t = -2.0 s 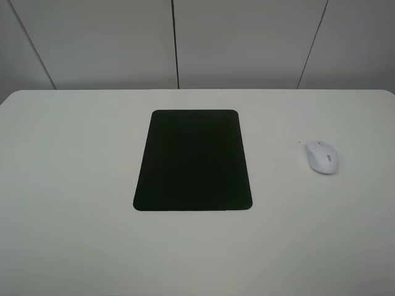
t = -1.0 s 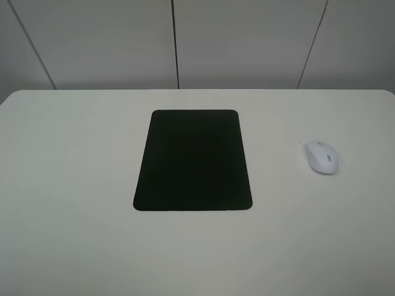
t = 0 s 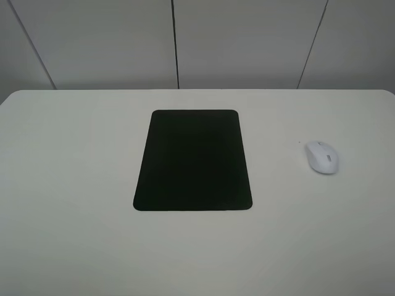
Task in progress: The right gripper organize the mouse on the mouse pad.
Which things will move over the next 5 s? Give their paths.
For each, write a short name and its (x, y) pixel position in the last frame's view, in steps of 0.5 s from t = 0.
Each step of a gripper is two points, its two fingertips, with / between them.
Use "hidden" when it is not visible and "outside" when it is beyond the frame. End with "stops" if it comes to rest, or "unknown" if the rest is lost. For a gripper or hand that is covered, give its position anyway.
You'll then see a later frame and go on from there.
right gripper: outside outside outside (361, 143)/(391, 141) (322, 132)/(370, 131) (308, 144)/(350, 144) (303, 157)/(343, 156) (307, 158)/(346, 157) (302, 158)/(342, 158) (305, 161)/(339, 161) (306, 163)/(338, 162)

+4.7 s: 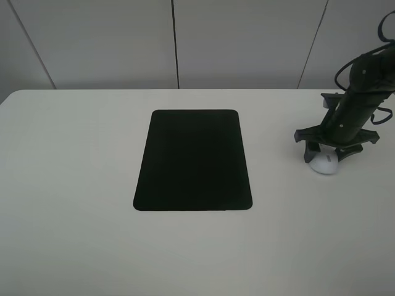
white computer mouse: (323, 158) (323, 158) (324, 154) (284, 144) (231, 133) (194, 131) (189, 139) (191, 139) (192, 141) stops
right gripper: (306, 163)/(338, 162) (306, 163)/(338, 162) (307, 159)/(339, 158) (268, 149)/(299, 147) (215, 139)/(245, 136) (179, 137)/(208, 134) (175, 145)/(204, 142) (177, 145)/(205, 142) (178, 147)/(206, 143) stops

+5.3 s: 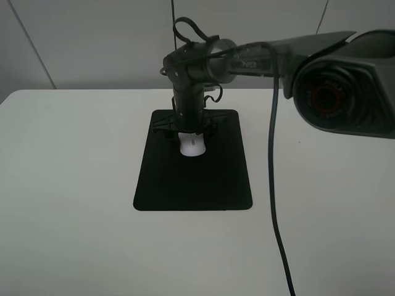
right gripper: (172, 149)/(208, 144) (169, 136)/(206, 132) (176, 107)/(210, 102) (216, 92)/(251, 88) (270, 95)/(309, 94) (337, 90)/(381, 96) (360, 71)/(394, 77) outside outside outside outside

